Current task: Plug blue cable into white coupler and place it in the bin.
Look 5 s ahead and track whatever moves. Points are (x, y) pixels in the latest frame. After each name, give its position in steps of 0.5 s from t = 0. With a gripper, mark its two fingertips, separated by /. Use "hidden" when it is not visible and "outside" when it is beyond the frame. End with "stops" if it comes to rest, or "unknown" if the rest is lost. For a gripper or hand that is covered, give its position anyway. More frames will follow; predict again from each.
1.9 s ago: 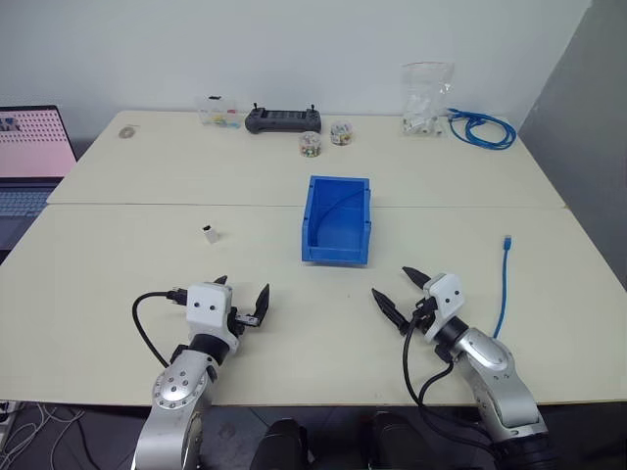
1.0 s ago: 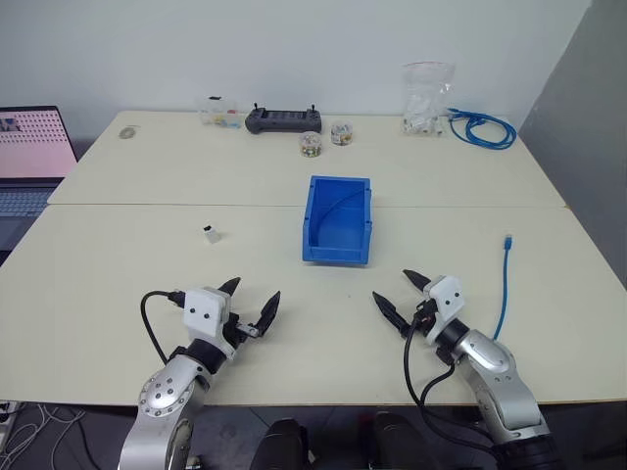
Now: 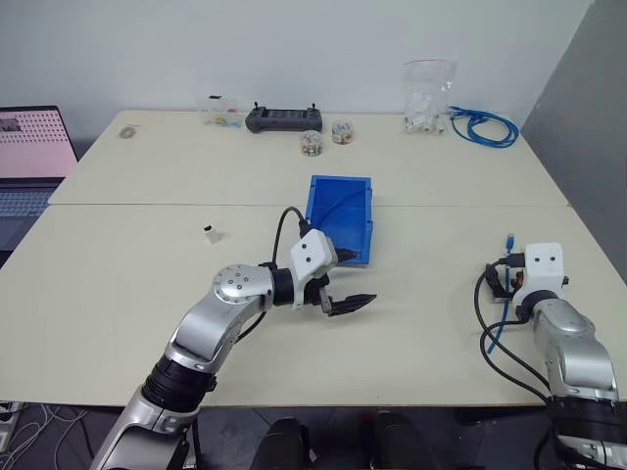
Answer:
short blue ethernet cable: (506, 295) (510, 295) (515, 290) (435, 320) (358, 330) (344, 323) (344, 323) (347, 322) (349, 323) (409, 256) (426, 215)
left gripper: (359, 255)/(377, 296) (356, 257)/(372, 299) (316, 265)/(330, 307) (265, 295)/(277, 340) (231, 316)/(242, 365) (235, 313)/(242, 362) (262, 310)/(266, 357) (275, 324)/(275, 342) (279, 328)/(278, 338) (327, 284)/(329, 292) (338, 267)/(341, 275)
right gripper: (488, 265)/(549, 261) (501, 262)/(509, 260) (474, 257)/(478, 254) (384, 308)/(385, 303) (313, 336)/(313, 325) (310, 331)/(311, 309) (335, 331)/(340, 294) (347, 331)/(353, 290) (360, 344)/(366, 299) (364, 343)/(370, 301) (352, 282)/(362, 256)

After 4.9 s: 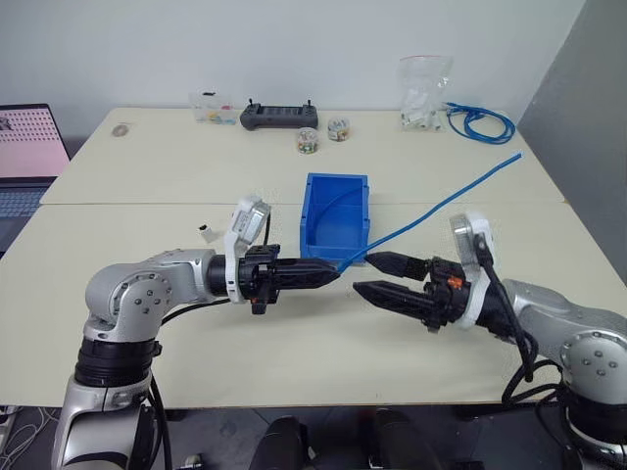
short blue ethernet cable: (424, 216) (432, 211) (444, 206) (445, 206) (451, 203) (447, 202) (440, 200) (439, 198) (438, 198) (437, 199) (451, 216)
left gripper: (337, 267)/(340, 275) (344, 264)/(347, 272) (347, 263)/(350, 272) (339, 259)/(344, 276) (294, 251)/(314, 268) (205, 251)/(249, 257) (180, 246)/(231, 241) (195, 237)/(239, 229) (200, 235)/(230, 229) (205, 232)/(221, 229) (273, 279)/(283, 288)
right gripper: (353, 285)/(364, 258) (347, 269)/(353, 252) (346, 258)/(348, 251) (345, 259)/(347, 253) (353, 253)/(355, 248) (353, 251)/(355, 246) (346, 251)/(349, 246) (344, 251)/(347, 245) (343, 251)/(346, 245) (342, 251)/(345, 245) (354, 272)/(357, 266)

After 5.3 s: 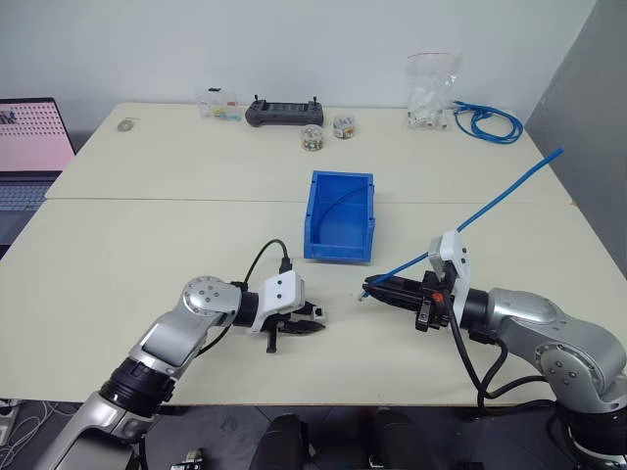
short blue ethernet cable: (461, 227) (399, 242) (387, 248) (383, 253) (371, 248) (360, 244) (356, 249) (379, 225) (402, 163) (395, 158) (377, 192)
white coupler: (318, 314) (323, 316) (322, 318) (321, 320) (320, 322) (319, 323) (319, 326) (320, 302) (325, 235) (327, 208) (326, 218)
left gripper: (320, 307)/(326, 327) (324, 309)/(329, 329) (323, 312)/(329, 331) (322, 313)/(328, 331) (321, 314)/(327, 332) (320, 316)/(326, 334) (320, 318)/(326, 336) (306, 290)/(316, 317) (288, 233)/(310, 269) (273, 200)/(303, 234) (260, 189)/(292, 219)
right gripper: (362, 287)/(365, 280) (324, 303)/(327, 293) (318, 308)/(321, 298) (318, 313)/(321, 303) (316, 315)/(318, 306) (312, 318)/(314, 309) (312, 320)/(314, 311) (316, 295)/(318, 288) (327, 222)/(329, 215) (365, 198)/(372, 182) (408, 217)/(420, 187)

